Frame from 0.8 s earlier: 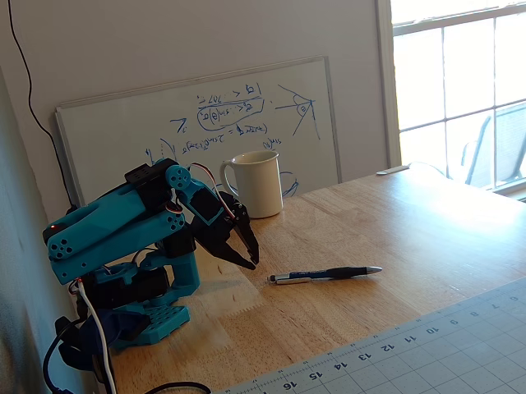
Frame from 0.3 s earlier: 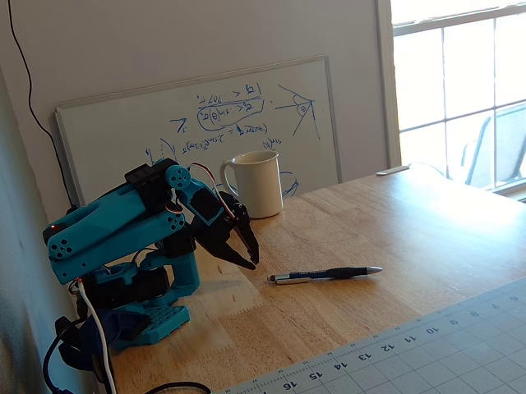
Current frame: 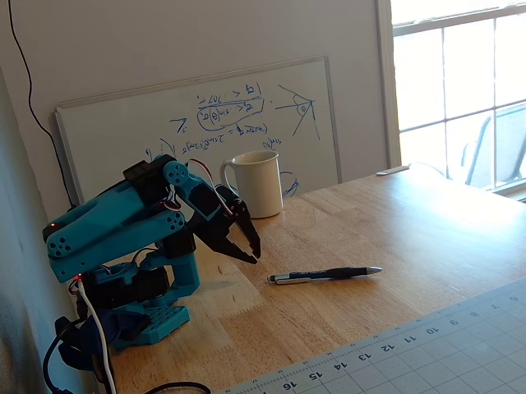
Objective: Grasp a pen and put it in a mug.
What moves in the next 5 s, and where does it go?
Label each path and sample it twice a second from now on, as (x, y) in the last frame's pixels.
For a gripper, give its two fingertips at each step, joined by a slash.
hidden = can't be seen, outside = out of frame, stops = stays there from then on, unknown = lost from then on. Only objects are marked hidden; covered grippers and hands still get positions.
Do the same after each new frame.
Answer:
black and silver pen: (325, 275) (325, 275) (325, 275) (325, 275) (324, 274) (326, 254) (336, 187) (301, 160) (267, 132) (242, 118) (257, 155)
black robot gripper: (260, 257)/(256, 263) (290, 224)/(260, 231) (314, 245)/(299, 241) (330, 270)/(322, 254) (338, 289)/(329, 267) (342, 256)/(338, 250) (352, 180)/(349, 175) (313, 152)/(308, 149) (274, 124)/(268, 123) (247, 106)/(239, 107) (268, 127)/(256, 129)

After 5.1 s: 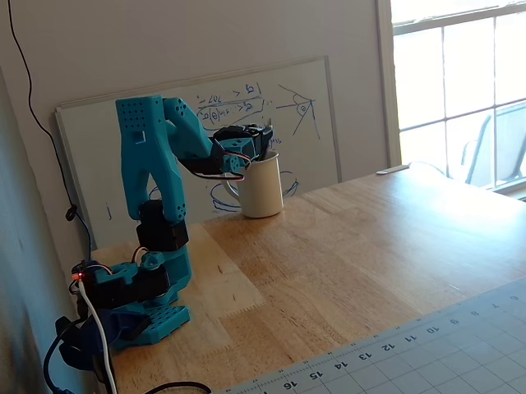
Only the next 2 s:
black robot gripper: (272, 131)/(260, 133) (288, 149)/(266, 138) (295, 166)/(286, 165) (291, 197)/(290, 202) (273, 250)/(271, 255)

